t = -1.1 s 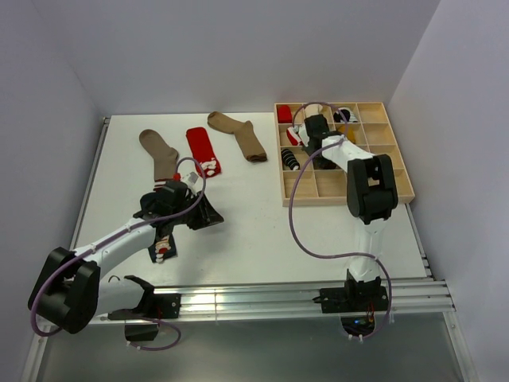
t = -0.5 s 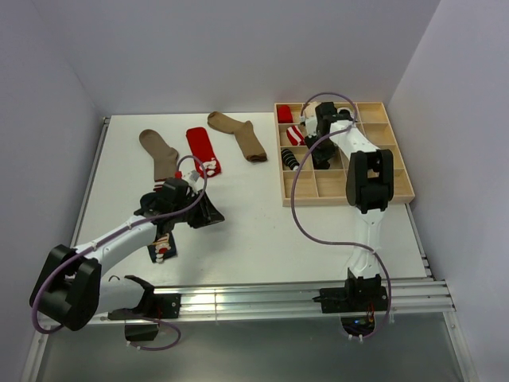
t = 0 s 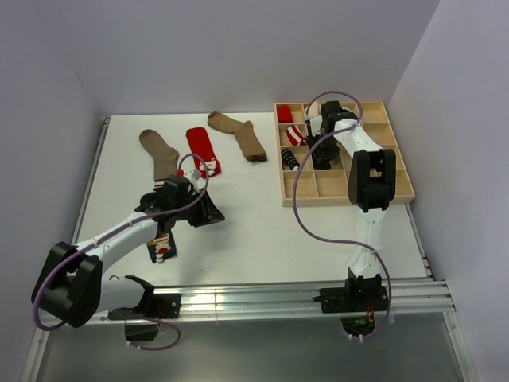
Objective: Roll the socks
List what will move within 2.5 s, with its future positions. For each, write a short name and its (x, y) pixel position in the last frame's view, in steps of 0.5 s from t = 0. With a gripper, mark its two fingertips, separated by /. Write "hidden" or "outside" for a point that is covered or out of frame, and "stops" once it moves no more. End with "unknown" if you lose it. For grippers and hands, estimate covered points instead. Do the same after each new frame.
robot's left gripper: (218, 219)/(224, 217) (218, 218)/(224, 215) (217, 214)/(224, 212) (202, 206)/(209, 202) (183, 208)/(191, 202) (187, 199)/(194, 194)
robot's right gripper: (316, 166)/(325, 163) (315, 168)/(326, 163) (316, 160)/(328, 155) (317, 154)/(330, 149) (318, 143)/(331, 138) (323, 141)/(337, 133)

